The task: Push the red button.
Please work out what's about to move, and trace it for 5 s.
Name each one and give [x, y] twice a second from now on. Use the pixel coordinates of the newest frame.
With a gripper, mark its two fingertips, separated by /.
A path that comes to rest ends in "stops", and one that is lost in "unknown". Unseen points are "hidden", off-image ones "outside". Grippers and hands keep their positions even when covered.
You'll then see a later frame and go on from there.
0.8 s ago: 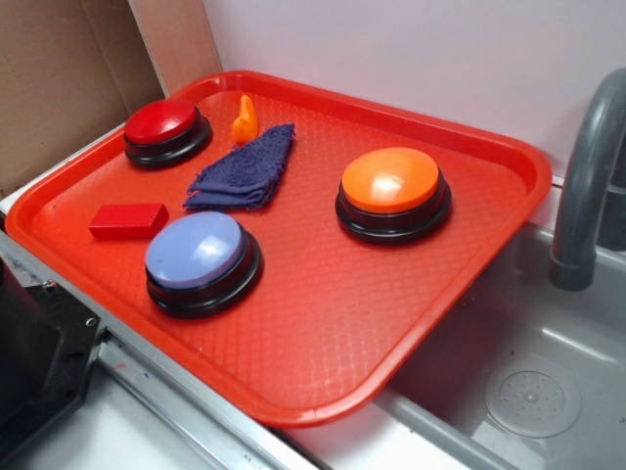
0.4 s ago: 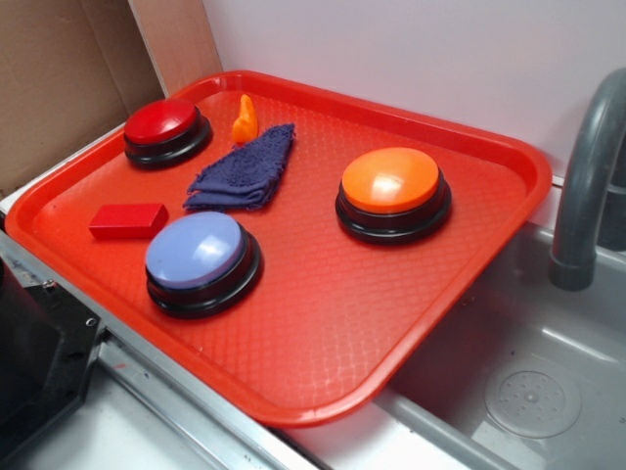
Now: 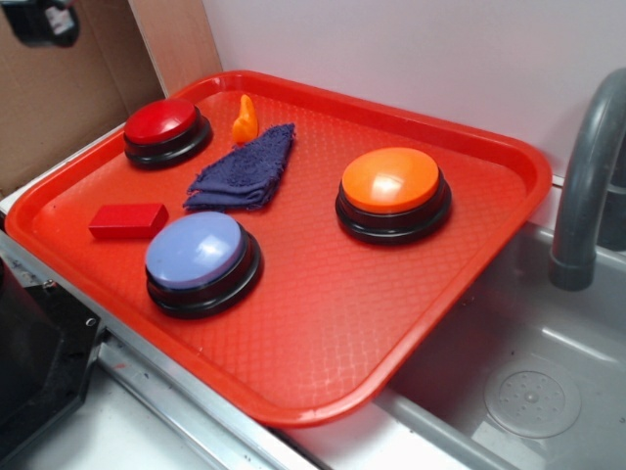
red button: [167, 133] [167, 133] [167, 133] [167, 133] [167, 133] [167, 133] [167, 133] [168, 135] [145, 161] [122, 186] [122, 186]
red rectangular block: [128, 221] [128, 221] [128, 221] [128, 221] [128, 221] [128, 221] [128, 221] [128, 221] [123, 233] [118, 245] [118, 245]
robot's right gripper: [6, 45]/[71, 48] [63, 51]/[129, 50] [78, 76]/[142, 76] [77, 76]/[141, 77] [158, 100]/[216, 102] [157, 109]/[216, 116] [140, 86]/[201, 93] [138, 120]/[195, 118] [137, 133]/[196, 136] [122, 82]/[186, 87] [108, 66]/[174, 66]

